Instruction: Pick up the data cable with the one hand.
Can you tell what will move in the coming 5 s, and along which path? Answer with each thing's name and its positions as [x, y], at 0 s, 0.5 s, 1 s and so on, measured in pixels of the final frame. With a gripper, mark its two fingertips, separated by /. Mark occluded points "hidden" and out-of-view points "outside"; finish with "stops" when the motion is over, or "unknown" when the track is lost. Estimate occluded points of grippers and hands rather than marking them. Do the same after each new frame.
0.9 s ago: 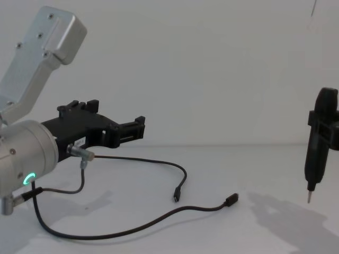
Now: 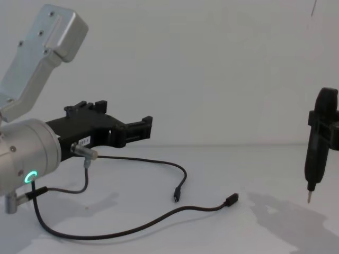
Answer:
black data cable: [121, 195] [121, 195] [121, 195] [121, 195] [121, 195] [121, 195] [121, 196] [122, 192] [124, 189] [125, 186] [125, 186]
black voltage tester pen: [319, 142] [319, 142] [319, 142] [319, 142] [319, 142] [319, 142] [317, 140] [304, 131] [292, 122] [281, 115] [277, 114]
left gripper: [102, 106]/[148, 126] [124, 121]/[167, 140] [147, 163]/[186, 185] [160, 207]/[195, 236] [167, 214]/[196, 240] [176, 208]/[194, 221] [181, 207]/[186, 212] [181, 196]/[185, 201] [180, 185]/[185, 191] [180, 177]/[184, 182] [180, 176]/[184, 181]
right gripper: [311, 119]/[322, 115] [311, 119]/[322, 115] [311, 119]/[322, 115] [311, 119]/[322, 115] [311, 119]/[322, 115] [311, 119]/[322, 115] [309, 117]/[319, 114] [297, 108]/[307, 105] [286, 99]/[295, 97] [276, 91]/[285, 90] [272, 90]/[280, 88]

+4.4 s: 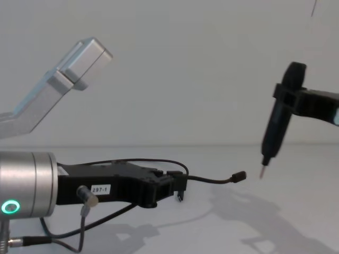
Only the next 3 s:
black voltage tester pen: [282, 115] [277, 114] [273, 113] [269, 112] [269, 115] [266, 118] [264, 118]
right gripper: [276, 92]/[286, 90] [273, 90]/[281, 89] [269, 89]/[277, 87] [265, 87]/[273, 86] [265, 91]/[273, 89] [262, 94]/[270, 92] [260, 94]/[269, 93]

